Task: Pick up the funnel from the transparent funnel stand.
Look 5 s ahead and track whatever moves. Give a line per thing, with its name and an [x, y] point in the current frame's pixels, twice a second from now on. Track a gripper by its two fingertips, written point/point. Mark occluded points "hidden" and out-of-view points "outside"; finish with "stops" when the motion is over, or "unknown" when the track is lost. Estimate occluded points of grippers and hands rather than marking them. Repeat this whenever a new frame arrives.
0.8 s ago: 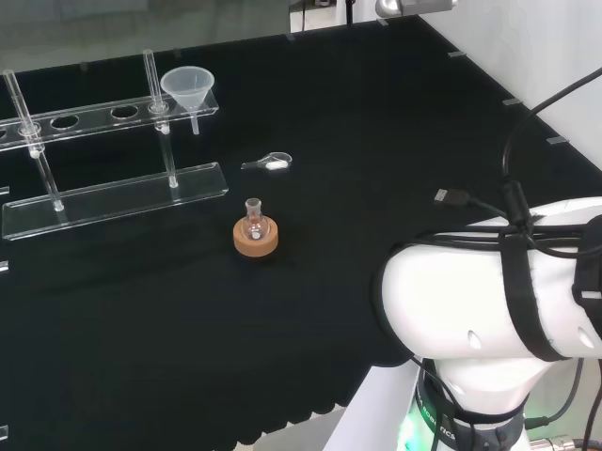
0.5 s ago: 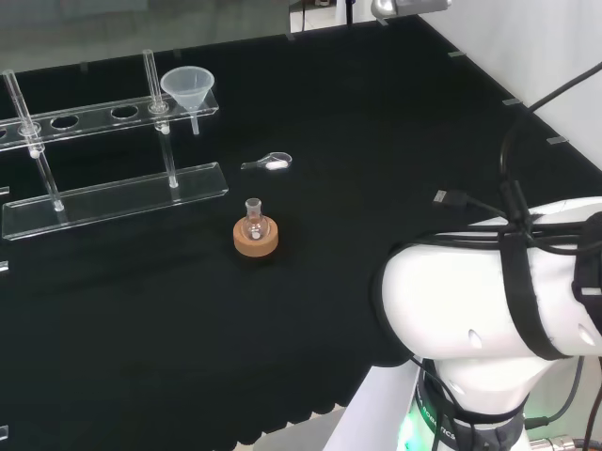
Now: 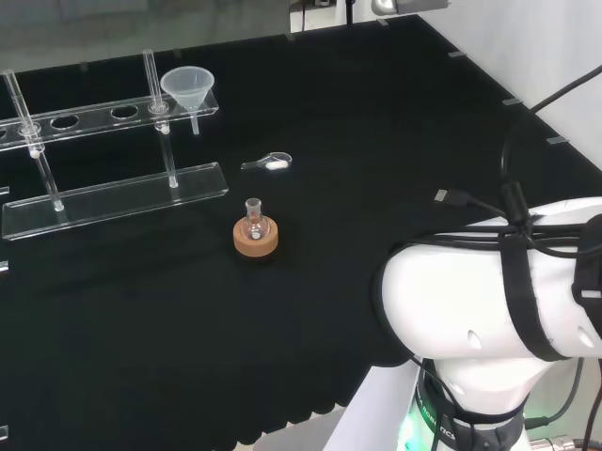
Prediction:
robot gripper: outside outside outside outside [212, 19]/[220, 13] [193, 44]/[202, 37] [179, 69]/[188, 59] [172, 87]/[182, 76] [168, 98]/[178, 86] [172, 106]/[180, 90] [178, 107]/[185, 91]

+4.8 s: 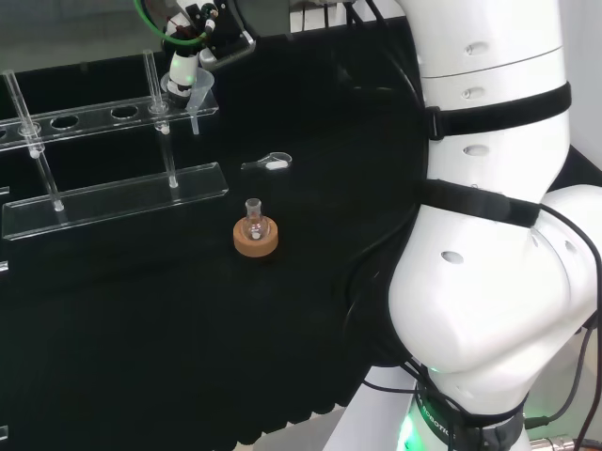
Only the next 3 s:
translucent plastic funnel: [189, 91] [189, 92] [189, 92] [188, 91] [186, 81] [187, 58] [191, 27]
robot gripper: [178, 106]/[184, 90] [179, 108]/[185, 93] [181, 111]/[186, 96] [181, 110]/[186, 96] [180, 102]/[185, 88] [182, 81]/[186, 67] [187, 53]/[191, 39]

